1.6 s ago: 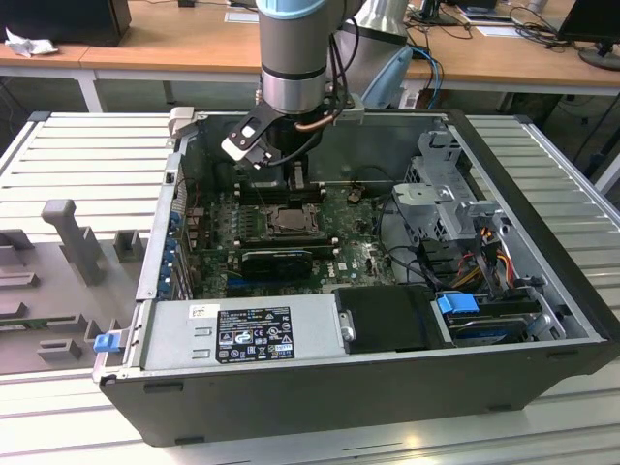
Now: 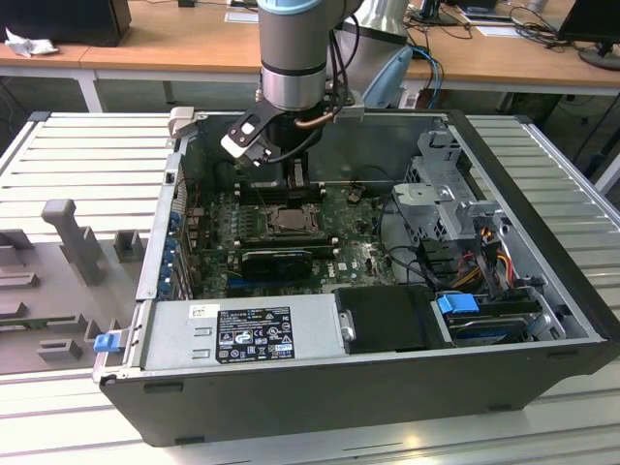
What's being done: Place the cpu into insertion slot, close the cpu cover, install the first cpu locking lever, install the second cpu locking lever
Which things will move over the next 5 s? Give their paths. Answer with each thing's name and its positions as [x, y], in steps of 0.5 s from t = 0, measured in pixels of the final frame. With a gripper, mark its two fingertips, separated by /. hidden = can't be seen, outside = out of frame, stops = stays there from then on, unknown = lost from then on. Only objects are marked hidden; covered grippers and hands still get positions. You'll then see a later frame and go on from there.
gripper: [294, 207]/[294, 206] [294, 205]/[294, 205] [294, 201]/[294, 200] [296, 185]/[296, 185] [296, 175]/[296, 175] stops

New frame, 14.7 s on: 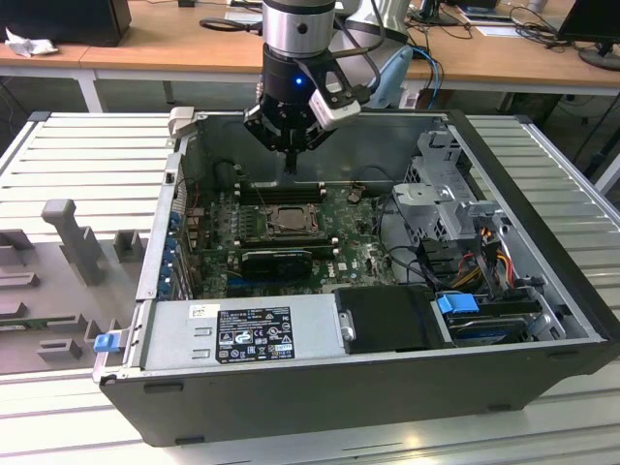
gripper: [290, 172]/[290, 172] [290, 172]/[290, 172] [290, 172]/[290, 172] [290, 172]/[289, 172] [290, 172]/[289, 172] [290, 172]/[289, 172] [290, 172]/[289, 172] [289, 172]/[289, 172] [289, 172]/[289, 172] [280, 172]/[279, 173] [274, 178]/[274, 178]

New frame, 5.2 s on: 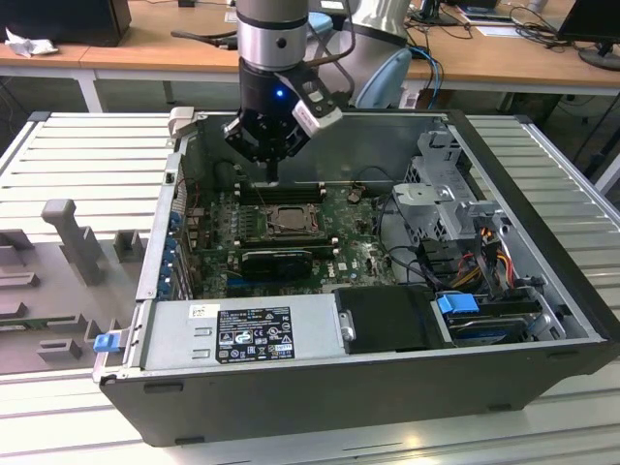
metal cpu locking lever: [259, 194] [259, 194] [259, 194] [259, 194] [259, 194] [264, 192] [273, 194] [285, 198] stops
gripper: [272, 180]/[271, 180] [257, 183]/[257, 183] [247, 185]/[246, 185] [241, 186]/[241, 186] [241, 185]/[241, 185] [252, 182]/[252, 183] [275, 183]/[274, 183] [280, 184]/[279, 184] [286, 186]/[286, 186] stops

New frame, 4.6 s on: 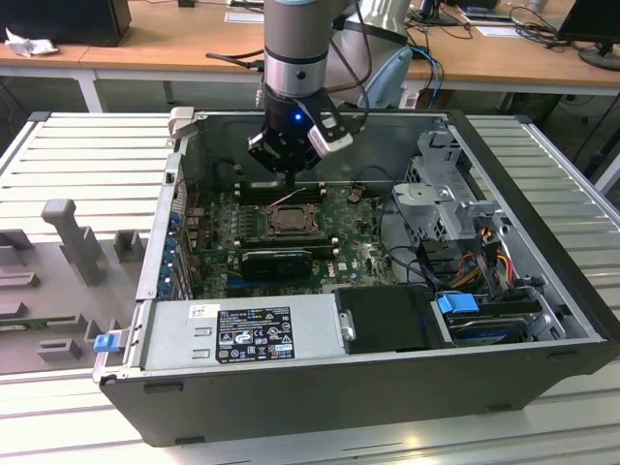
gripper: [289, 188]/[288, 188] [289, 190]/[289, 190] [292, 192]/[292, 193] [296, 193]/[295, 193] [297, 195]/[297, 195] [298, 197]/[297, 197] [299, 199]/[298, 199] stops

